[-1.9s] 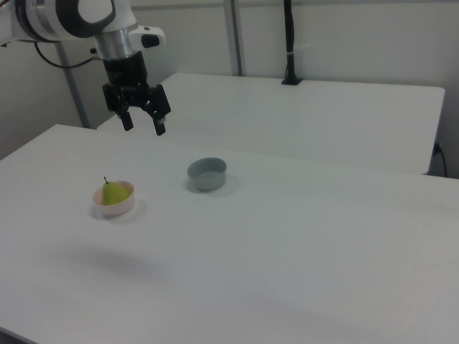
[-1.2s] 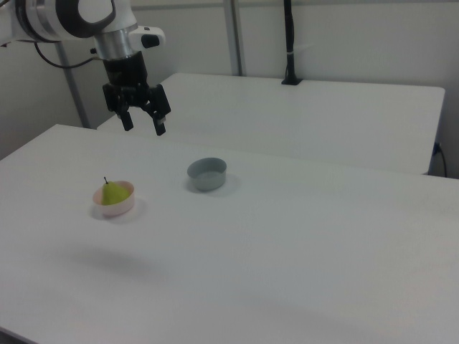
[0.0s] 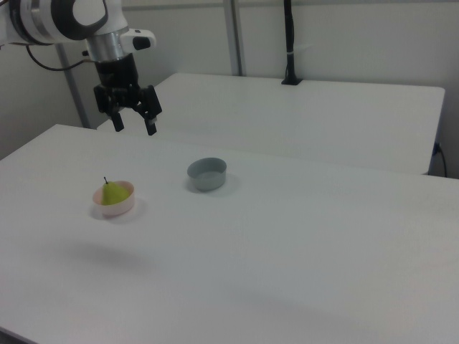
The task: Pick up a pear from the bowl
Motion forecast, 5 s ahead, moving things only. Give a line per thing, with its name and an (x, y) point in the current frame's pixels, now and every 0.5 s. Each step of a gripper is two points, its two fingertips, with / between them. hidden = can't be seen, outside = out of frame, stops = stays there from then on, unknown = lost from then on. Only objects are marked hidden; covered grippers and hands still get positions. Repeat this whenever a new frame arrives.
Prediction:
gripper: (152, 133)/(122, 130) (129, 133)/(99, 130) (96, 134)/(67, 131) (105, 152)/(78, 150) (119, 179)/(92, 177) (126, 190)/(101, 188) (123, 197)/(98, 195) (125, 197)/(100, 195) (126, 198)/(105, 198) stops

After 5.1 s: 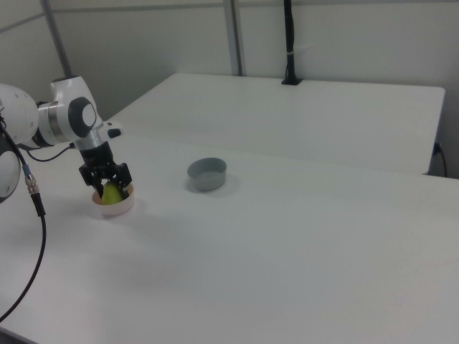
green pear: (113, 195) (109, 180) (120, 168) (148, 160) (176, 158) (205, 186) (213, 202) (217, 211) stops
gripper: (126, 197)/(106, 197) (124, 187)/(104, 186) (109, 157)/(88, 157) (131, 144)/(108, 145) (192, 155)/(167, 156) (220, 189)/(196, 189) (229, 207)/(206, 206) (231, 211)/(207, 210) (229, 184)/(199, 184) (192, 139)/(160, 138) (167, 129)/(137, 126)

